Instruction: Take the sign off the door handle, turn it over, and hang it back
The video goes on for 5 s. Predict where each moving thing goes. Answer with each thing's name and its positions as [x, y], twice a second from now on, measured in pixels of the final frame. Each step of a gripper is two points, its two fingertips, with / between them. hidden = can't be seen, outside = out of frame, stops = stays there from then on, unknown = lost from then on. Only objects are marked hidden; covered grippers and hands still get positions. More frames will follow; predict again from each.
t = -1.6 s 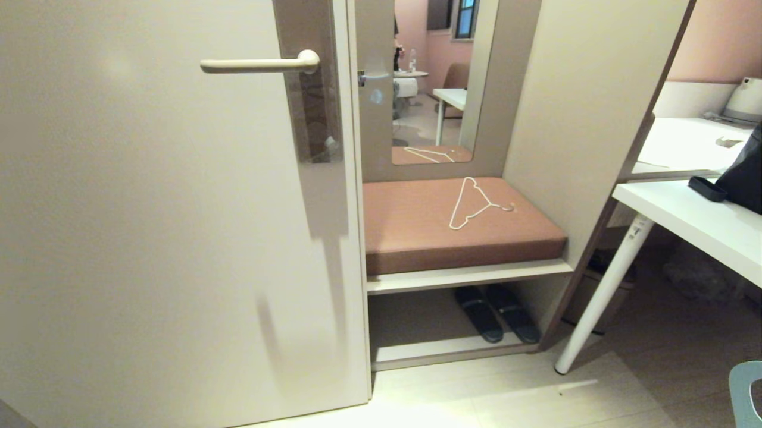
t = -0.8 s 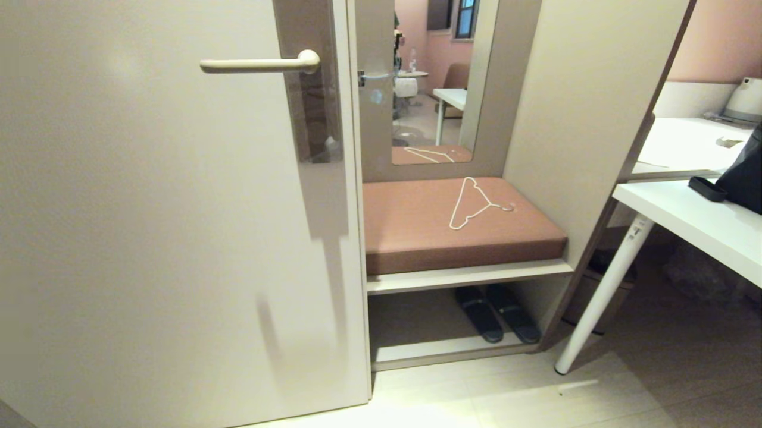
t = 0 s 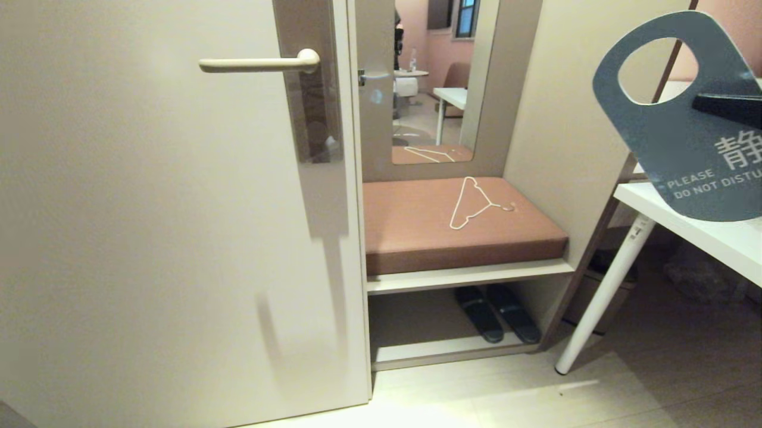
door hanger sign: [688, 117] [636, 106] [584, 96] [514, 68] [445, 54] [409, 56] [386, 64] [363, 71] [350, 73] [335, 62] [320, 57]
robot's left gripper: outside outside [13, 389]/[15, 390] [101, 278]/[102, 279] [237, 178]/[238, 179] [322, 185]/[323, 185] [332, 183]/[346, 185] [303, 179]/[340, 181] [308, 174]/[351, 178] [329, 164]/[378, 168] [332, 161]/[383, 162]
robot's right gripper: [692, 97]/[692, 96] [639, 85]/[640, 85] [582, 81]/[582, 80] [514, 44]/[514, 44] [450, 28]/[450, 29] [389, 55]/[390, 55] [364, 50]/[365, 50] [366, 48]/[367, 49] [355, 45]/[356, 46] [345, 41]/[345, 42] [322, 18]/[322, 20]

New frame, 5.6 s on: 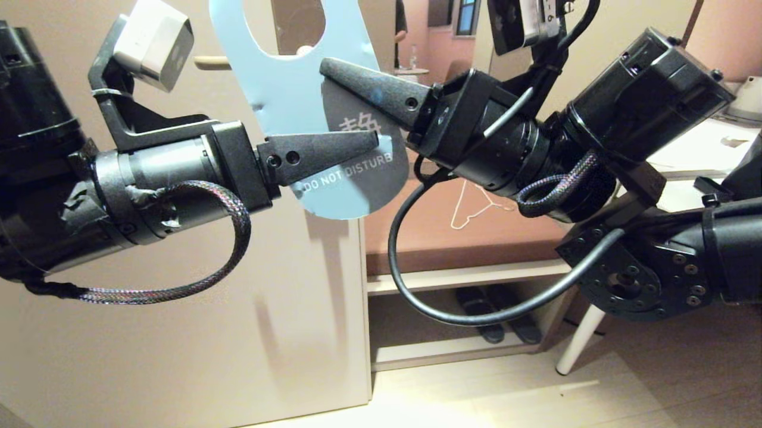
door hanger sign: [308, 86] [306, 81] [304, 77] [303, 74] [303, 72] [305, 71] [308, 71] [309, 73] [308, 73] [300, 76] [294, 76]
robot's left gripper: [326, 152]/[375, 143] [330, 154]/[380, 142] [332, 148]/[383, 137] [337, 149]/[389, 140] [336, 156]/[387, 148] [344, 146]/[369, 140] [354, 142]/[356, 142] [354, 143]/[356, 142] [352, 142]/[354, 142] [347, 149]/[349, 149] [346, 148]/[347, 148]
robot's right gripper: [316, 60]/[317, 61] [314, 67]/[314, 68] [313, 53]/[314, 54] [312, 47]/[313, 48] [311, 44]/[312, 45] [311, 45]/[312, 46] [311, 47]/[311, 48] [310, 51]/[311, 52] [309, 54]/[310, 54] [302, 43]/[316, 59] [314, 29]/[335, 59]

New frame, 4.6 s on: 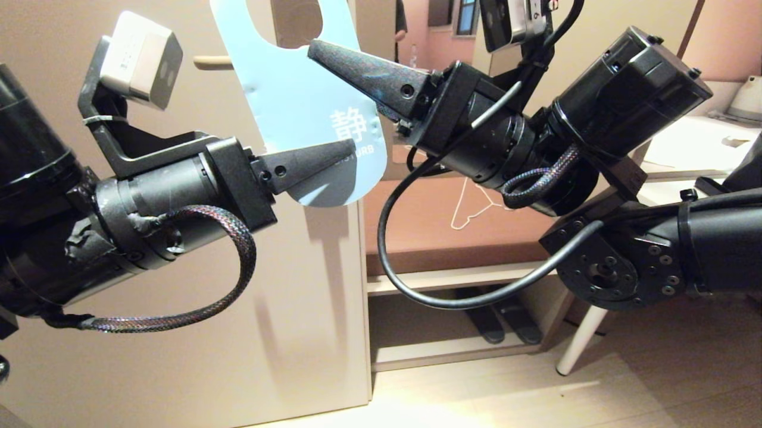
door hanger sign: [298, 77] [293, 76] [290, 75] [274, 75] [250, 65] [236, 69] [208, 78] [189, 80] [188, 84] [192, 85] [197, 63]
robot's left gripper: [347, 149]/[348, 149] [346, 148]/[347, 147] [342, 147]/[344, 147] [332, 149]/[333, 149] [310, 140]/[312, 140] [302, 143]/[303, 143] [280, 168]/[281, 168] [272, 163]/[273, 164] [271, 168]/[272, 168] [272, 171]/[273, 171] [273, 159]/[274, 159]
robot's right gripper: [300, 40]/[317, 60] [325, 24]/[345, 56] outside/[425, 8] outside [552, 32]/[552, 32] [619, 149]/[619, 149] [683, 284]/[684, 284] [716, 370]/[717, 370] [735, 410]/[736, 410] outside outside

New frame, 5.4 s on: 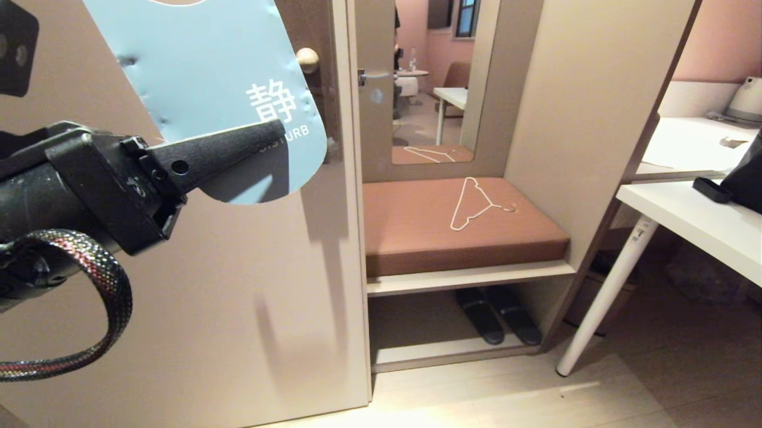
door hanger sign: [201, 46] [202, 46] [189, 57] [145, 73] [143, 105] [165, 106] [183, 105] [186, 100] [217, 105] [241, 111] [261, 114]
robot's left gripper: [279, 132]/[280, 132] [280, 131]/[281, 131] [254, 124]/[255, 123] [204, 129]/[206, 129] [179, 159]/[181, 159] [195, 147]/[197, 147] [207, 150]/[209, 150] [211, 145]/[212, 145] [240, 149]/[241, 150] [262, 156]/[264, 157] [282, 158]/[284, 159]

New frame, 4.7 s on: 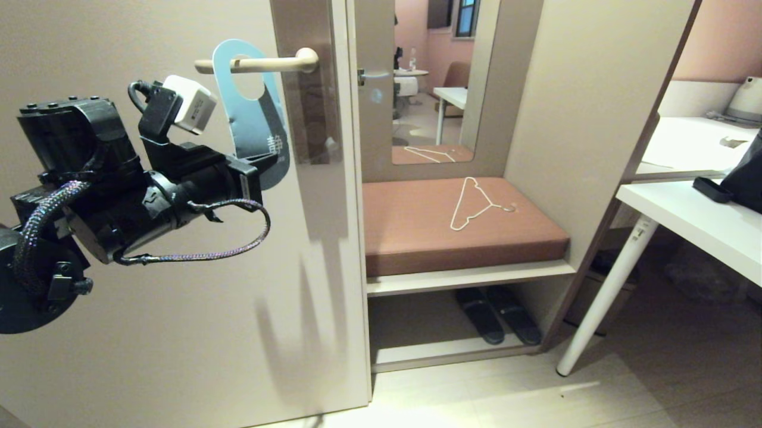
door hanger sign: [251, 114] [270, 113] [290, 108] [296, 113] [301, 113] [300, 113] [299, 113] [300, 113] [301, 113] [299, 113] [312, 110]
robot's left gripper: [273, 158]/[275, 158] [293, 153]/[294, 154] [314, 149]/[316, 150] [317, 152]/[318, 153] [301, 143]/[334, 155] [276, 143]/[327, 162] [251, 146]/[310, 167] [262, 149]/[295, 160] [271, 151]/[272, 152] [292, 133]/[293, 134] [323, 126]/[324, 127]

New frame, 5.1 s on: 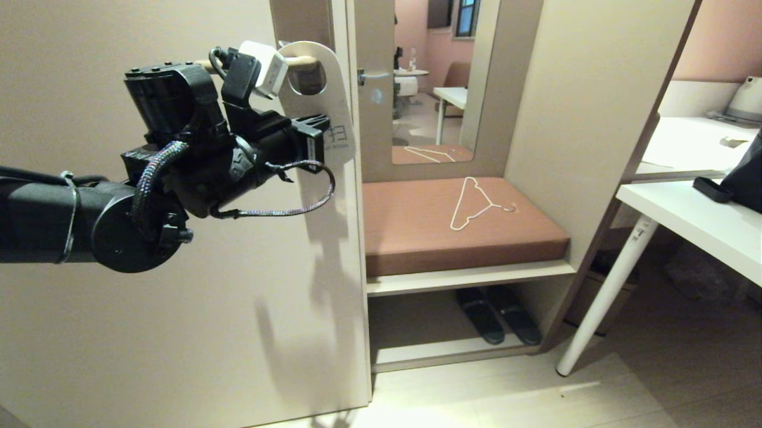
robot's left gripper: [326, 123]/[327, 124] [332, 129]/[333, 129] [316, 135]/[317, 135] [247, 186]/[248, 186] [186, 239]/[187, 239] [118, 344]/[120, 344] outside outside outside stops

